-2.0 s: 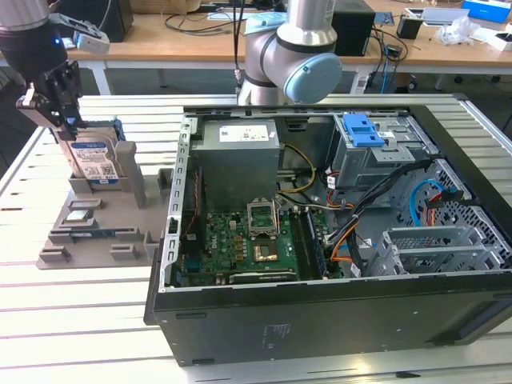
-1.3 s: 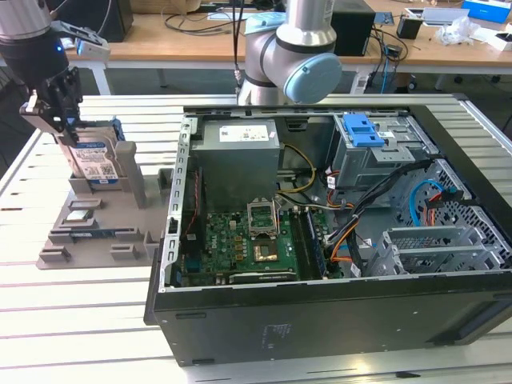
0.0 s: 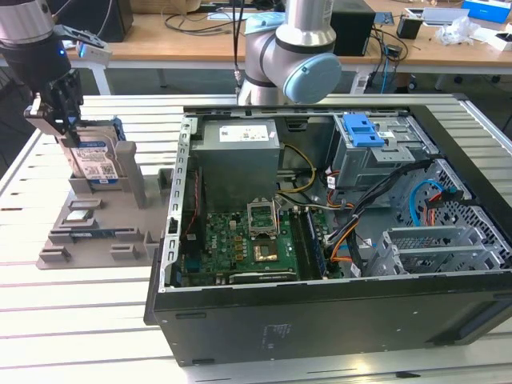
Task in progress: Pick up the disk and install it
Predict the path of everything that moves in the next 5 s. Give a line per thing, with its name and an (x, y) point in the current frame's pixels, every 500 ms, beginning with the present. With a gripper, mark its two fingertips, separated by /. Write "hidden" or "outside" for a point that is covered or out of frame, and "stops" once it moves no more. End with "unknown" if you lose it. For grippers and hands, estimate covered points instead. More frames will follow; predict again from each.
hard drive in blue caddy: (94, 155) (94, 155) (94, 154) (94, 154) (94, 152) (90, 146) (87, 141) (85, 137) (83, 132) (81, 127) (78, 119)
robot gripper: (73, 147)/(80, 138) (73, 147)/(79, 140) (74, 146)/(78, 140) (73, 146)/(78, 139) (72, 144)/(77, 138) (69, 137)/(73, 131) (65, 130)/(70, 124) (62, 124)/(68, 118) (60, 118)/(65, 111) (57, 111)/(62, 105) (53, 102)/(58, 96)

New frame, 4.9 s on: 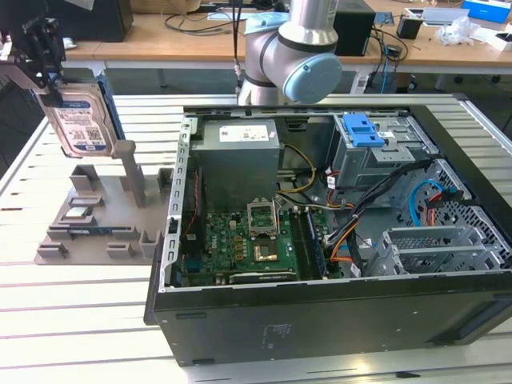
hard drive in blue caddy: (79, 122) (74, 108) (72, 101) (68, 93) (64, 86) (61, 78) (59, 73) (56, 68) (54, 62) (51, 56) (48, 50)
robot gripper: (54, 106)/(60, 100) (47, 91)/(53, 85) (44, 82)/(50, 77) (39, 74)/(45, 68) (34, 65)/(41, 60) (30, 57)/(36, 51) (27, 52)/(33, 46) (24, 46)/(31, 40) (21, 39)/(27, 33) (17, 31)/(24, 26) (13, 24)/(20, 19)

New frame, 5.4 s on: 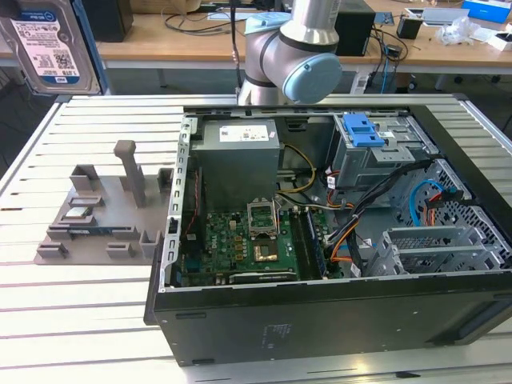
hard drive in blue caddy: (46, 45) (43, 38) (40, 32) (37, 25) (37, 25) (44, 25) (55, 25) (67, 25) (78, 25) (94, 25) (109, 25)
robot gripper: (10, 18)/(18, 14) (7, 10)/(14, 6) (3, 4)/(10, 1) outside outside outside outside outside outside outside outside

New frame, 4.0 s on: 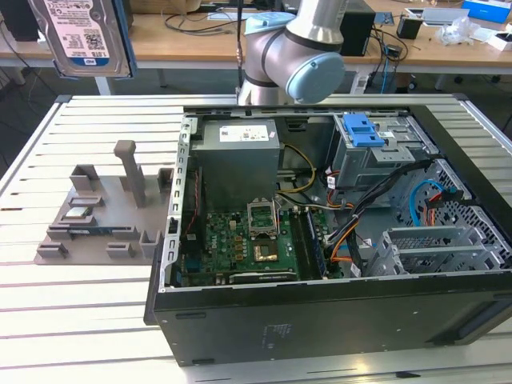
hard drive in blue caddy: (78, 25) (94, 25) (109, 25) (124, 25) (138, 25) (151, 25) (165, 25) (178, 25) (189, 25) (201, 25) (212, 25)

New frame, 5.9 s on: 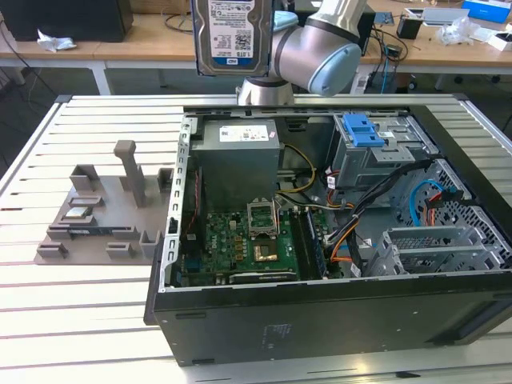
hard drive in blue caddy: (232, 25) (241, 25) (247, 26) (249, 30) (250, 34) (251, 37) (252, 40) (253, 43) (254, 48) (255, 52) (257, 57)
robot gripper: outside outside outside outside outside (227, 6)/(228, 1) (228, 9)/(229, 4) (229, 13)/(230, 7) (230, 16)/(231, 10) (231, 20)/(232, 14) (232, 25)/(233, 18)

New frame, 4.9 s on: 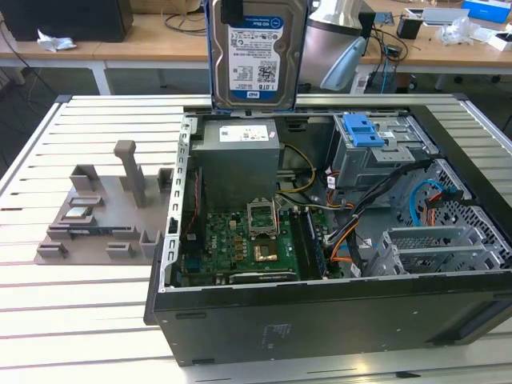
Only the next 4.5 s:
hard drive in blue caddy: (256, 56) (259, 62) (261, 66) (263, 70) (265, 73) (267, 76) (269, 78) (271, 80) (273, 83) (277, 85)
robot gripper: (232, 23)/(233, 17) (234, 30)/(235, 23) (235, 34)/(236, 26) (237, 37)/(238, 30) (240, 41)/(240, 33) (241, 44)/(242, 36) (243, 47)/(244, 39) (244, 50)/(245, 42) (246, 53)/(247, 45) (249, 55)/(250, 47)

